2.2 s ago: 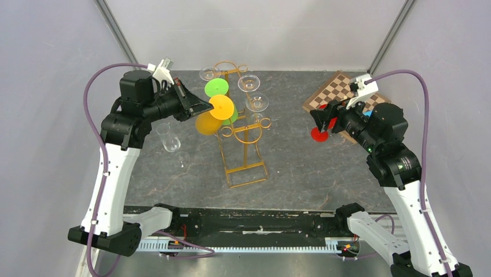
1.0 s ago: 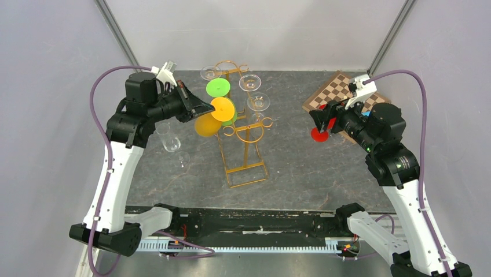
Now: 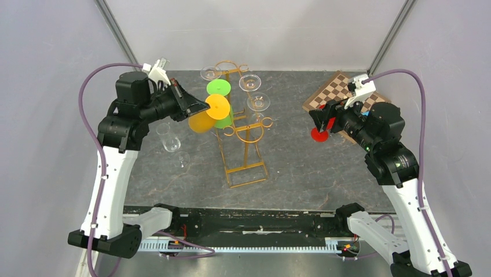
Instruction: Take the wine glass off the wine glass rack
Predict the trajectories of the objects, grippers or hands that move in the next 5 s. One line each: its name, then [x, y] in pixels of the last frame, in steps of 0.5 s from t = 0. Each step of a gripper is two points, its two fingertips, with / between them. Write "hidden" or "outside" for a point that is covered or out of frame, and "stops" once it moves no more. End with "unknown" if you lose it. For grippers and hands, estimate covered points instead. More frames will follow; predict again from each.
orange wine glass: [209, 114] [206, 121] [208, 141] [218, 156] [234, 170] [264, 183] [281, 180] [280, 171] [281, 164] stops
robot's left gripper: [208, 105]/[208, 105] [203, 113]/[203, 113] [202, 137]/[202, 137] [210, 158]/[210, 158] [227, 168]/[227, 168] [261, 183]/[261, 183] [280, 186]/[280, 186] [282, 183]/[282, 183] [286, 189]/[286, 189] [289, 189]/[289, 189] [291, 192]/[291, 192]
robot's right gripper: [311, 110]/[328, 104] [308, 113]/[326, 107] [302, 122]/[318, 114] [302, 132]/[318, 123] [298, 135]/[313, 127] [297, 139]/[311, 131] [293, 152]/[304, 146] [292, 161]/[301, 156] [290, 169]/[296, 166] [286, 176]/[292, 174] [284, 178]/[288, 177]

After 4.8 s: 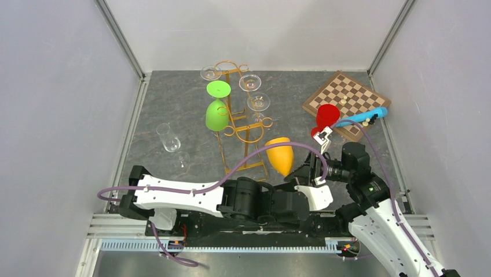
orange wine glass: [283, 163] [284, 164] [282, 162] [279, 161] [281, 155] [293, 146] [312, 136] [316, 127] [299, 126] [293, 126] [288, 124]
robot's left gripper: [291, 192]/[291, 192] [291, 192]/[291, 192] [291, 190]/[291, 190] [291, 189]/[292, 192] [290, 184]/[294, 197] [289, 179]/[298, 201] [288, 167]/[300, 187] [268, 138]/[281, 149] [255, 133]/[267, 136] [247, 127]/[256, 125] [249, 127]/[257, 124]
robot's right gripper: [285, 179]/[289, 178] [285, 178]/[286, 177] [285, 176]/[285, 176] [285, 175]/[285, 175] [286, 171]/[286, 170] [296, 161]/[297, 161] [317, 151]/[319, 151] [323, 141]/[325, 140] [310, 140]/[312, 137] [303, 138]/[304, 136] [299, 132]/[300, 130]

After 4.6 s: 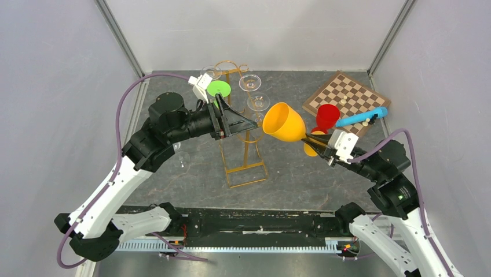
orange wine glass: [291, 126] [287, 122] [281, 121] [272, 123] [263, 125] [262, 126] [260, 128] [252, 114] [220, 108] [185, 112] [175, 128]
robot's left gripper: [248, 127]/[256, 124] [250, 126]/[258, 123] [247, 123]/[255, 120] [245, 122]/[253, 118] [245, 125]/[249, 123] [242, 128]/[242, 128] [240, 129]/[240, 129] [233, 117]/[233, 117] [192, 98]/[192, 98] [161, 116]/[161, 116] [159, 133]/[159, 133]
robot's right gripper: [301, 137]/[302, 134] [298, 131]/[299, 128] [293, 130]/[294, 128] [282, 135]/[283, 133] [275, 134]/[276, 131] [275, 132]/[276, 130] [278, 136]/[284, 124] [291, 137]/[300, 122] [292, 141]/[301, 128] [291, 144]/[299, 131] [288, 146]/[297, 132]

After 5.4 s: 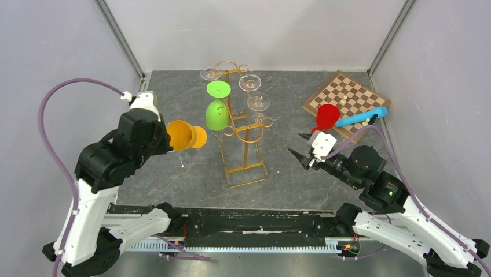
orange wine glass: [186, 135] [194, 124] [184, 113] [183, 111] [183, 114] [182, 117] stops
robot's left gripper: [170, 137]/[170, 137] [180, 123]/[180, 123] [166, 113]/[166, 113] [167, 110]/[167, 110] [171, 113]/[171, 113] [169, 115]/[169, 115] [170, 117]/[170, 117] [167, 119]/[173, 117] [161, 114]/[174, 109] [159, 106]/[175, 100] [177, 99]/[190, 93]
robot's right gripper: [288, 148]/[297, 134] [289, 151]/[298, 137] [289, 153]/[298, 140] [288, 156]/[297, 143] [288, 160]/[296, 147] [288, 162]/[296, 149] [288, 163]/[296, 149] [287, 163]/[297, 148] [286, 162]/[299, 145] [290, 154]/[311, 139] [294, 154]/[317, 144]

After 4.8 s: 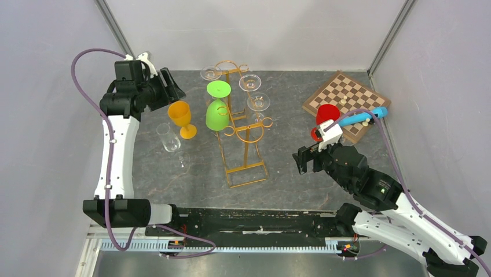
green wine glass: [218, 106] [218, 106] [218, 106] [218, 106] [218, 104] [217, 100] [215, 98] [210, 97] [204, 97] [204, 99] [206, 102]
robot's left gripper: [170, 101]/[184, 95] [193, 99]/[202, 91] [203, 94]/[206, 85] [214, 96]/[217, 89] [214, 94]/[215, 92] [215, 95]/[215, 95] [213, 92]/[213, 92] [210, 93]/[210, 93] [205, 94]/[205, 94] [200, 101]/[200, 101] [201, 112]/[201, 112]
robot's right gripper: [293, 154]/[316, 142] [295, 155]/[317, 144] [294, 160]/[316, 149] [294, 160]/[316, 149] [294, 161]/[315, 149] [293, 161]/[315, 149] [293, 161]/[314, 150] [292, 162]/[313, 150] [291, 163]/[312, 151] [290, 163]/[311, 152] [295, 160]/[316, 147]

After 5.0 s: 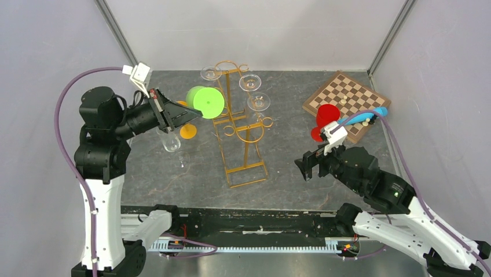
green wine glass: [206, 102] [215, 95] [238, 101] [252, 109] [256, 111] [259, 110] [259, 111] [259, 112] [280, 121] [299, 134] [297, 141]
robot's left gripper: [201, 112]/[201, 112] [206, 114]/[206, 114] [232, 124]/[232, 124] [244, 139]/[244, 139] [251, 149]/[251, 149] [253, 150]/[253, 150] [254, 150]/[254, 150] [253, 148]/[256, 154] [251, 143]/[261, 163] [257, 144]/[269, 167] [264, 134]/[278, 152]
robot's right gripper: [295, 160]/[316, 146] [288, 145]/[308, 129] [283, 127]/[300, 117] [277, 117]/[290, 113] [262, 121]/[274, 118] [253, 130]/[264, 127] [255, 132]/[257, 131] [257, 134]/[258, 134] [278, 142]/[279, 141] [300, 151]/[300, 151] [302, 155]/[303, 154]

